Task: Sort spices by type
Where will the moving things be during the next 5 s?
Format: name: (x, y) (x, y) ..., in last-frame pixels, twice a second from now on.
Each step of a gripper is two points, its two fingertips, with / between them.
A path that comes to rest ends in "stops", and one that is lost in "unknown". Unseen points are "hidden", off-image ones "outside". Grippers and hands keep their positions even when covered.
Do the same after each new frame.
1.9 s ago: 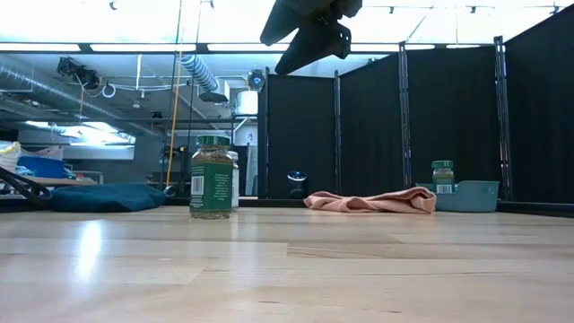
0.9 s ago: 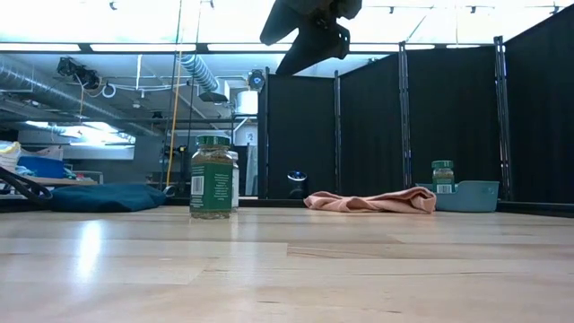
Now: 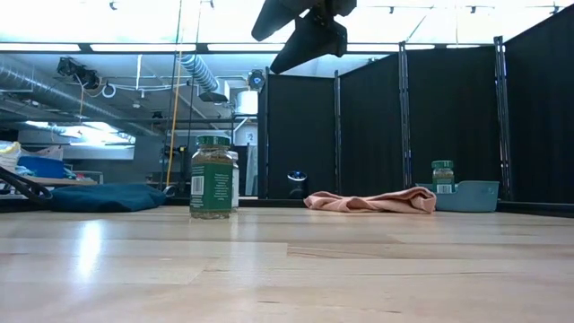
robot's left gripper: outside outside outside (121, 24)/outside (189, 58)/(189, 52) (218, 108)/(223, 107) (229, 117)/(235, 113) (233, 125)/(234, 122) (234, 139)/(235, 138) (227, 146)/(229, 147) (217, 174)/(220, 178)
robot's right gripper: (253, 28)/(271, 64) (250, 21)/(268, 61) (252, 23)/(266, 61) (258, 16)/(271, 52) (294, 5)/(305, 33) (308, 2)/(318, 31) (338, 2)/(345, 29) (345, 10)/(352, 34) (347, 12)/(354, 35) stops

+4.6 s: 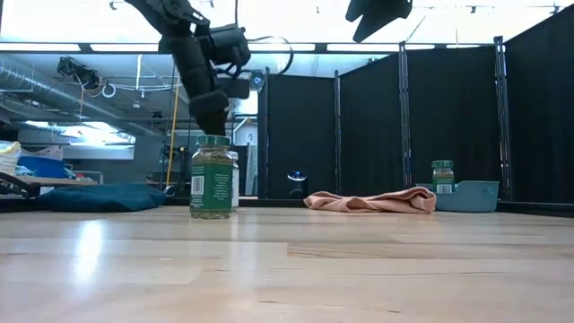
white-capped spice jar: (225, 181) (225, 181) (226, 181) (226, 181) (227, 181) (228, 181) (234, 179) (262, 160) (298, 105) (323, 41) (330, 24)
robot's left gripper: (224, 151)/(226, 153) (221, 175)/(226, 178) (223, 183)/(233, 184) (226, 186)/(240, 185) (218, 190)/(234, 188) (221, 191)/(234, 190) (231, 188)/(242, 184) (258, 176)/(267, 169) (298, 121)/(304, 113) (328, 43)/(334, 32) (328, 40)/(335, 29)
robot's right gripper: (348, 13)/(355, 36) (349, 13)/(355, 36) (349, 13)/(355, 36) (350, 12)/(356, 35) (350, 12)/(357, 35) (349, 12)/(357, 36) (331, 1)/(340, 24) outside/(340, 8) outside outside outside

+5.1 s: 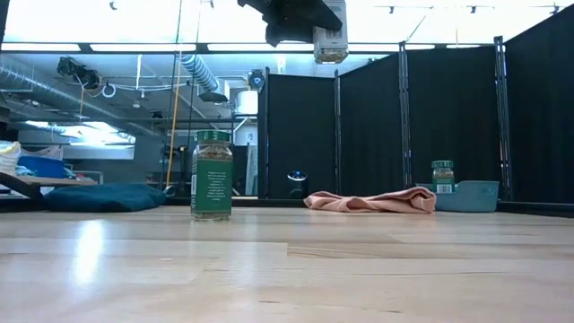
white-capped spice jar: (330, 22) (331, 20) (332, 18) (332, 18) (333, 22) (379, 14) (425, 7) (479, 1) (531, 2) hidden hidden
robot's left gripper: (329, 39)/(336, 27) (331, 35)/(338, 23) (332, 32)/(339, 19) (333, 31)/(340, 18) (328, 38)/(339, 20) (313, 59)/(324, 39) (314, 58)/(324, 37) stops

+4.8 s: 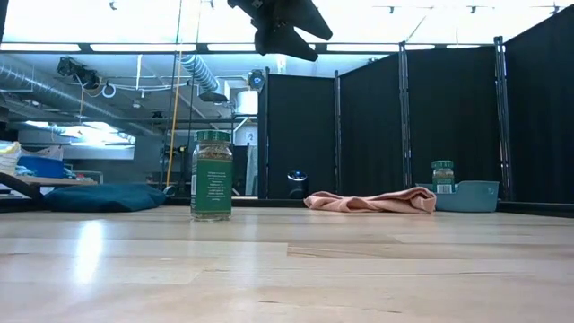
robot's left gripper: (315, 56)/(328, 36) (314, 57)/(328, 38) (313, 58)/(327, 40) (313, 58)/(327, 41) (312, 58)/(327, 41) (312, 58)/(327, 41) (323, 45)/(340, 20) outside outside outside outside

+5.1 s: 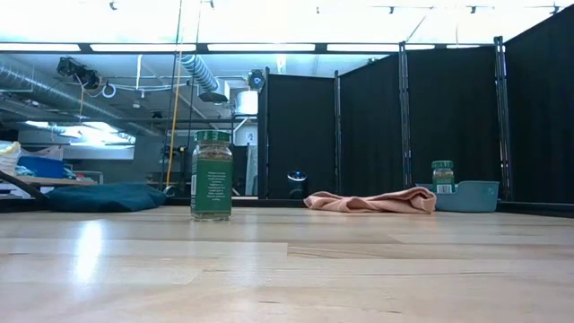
robot's left gripper: outside outside outside outside outside (208, 51)/(218, 19) (222, 83)/(234, 62) (223, 113)/(235, 101) (208, 127)/(220, 118) (195, 144)/(208, 135) (201, 152)/(215, 145)

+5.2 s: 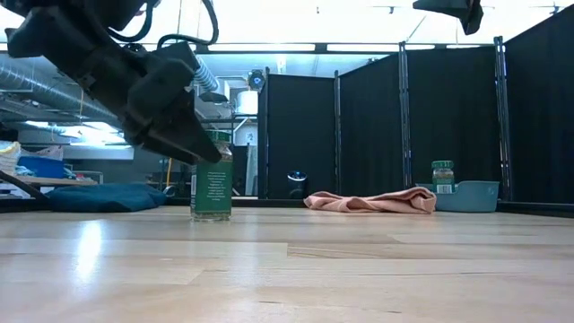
green-capped spice jar: (212, 176) (238, 175) (254, 175) (255, 175) (256, 175) (256, 175) (255, 175) (256, 175) (258, 175) stops
robot's left gripper: (202, 164)/(218, 159) (235, 172)/(256, 158) (260, 163)/(280, 143) (243, 180)/(259, 168) (241, 182)/(257, 171) (242, 181)/(258, 169) stops
robot's right gripper: outside outside outside/(380, 17) (329, 27)/(332, 49) (268, 56)/(277, 75) (252, 95)/(264, 108) (246, 110)/(256, 121) (243, 129)/(254, 137) (244, 129)/(254, 137) (252, 139)/(258, 145) (251, 138)/(261, 146)

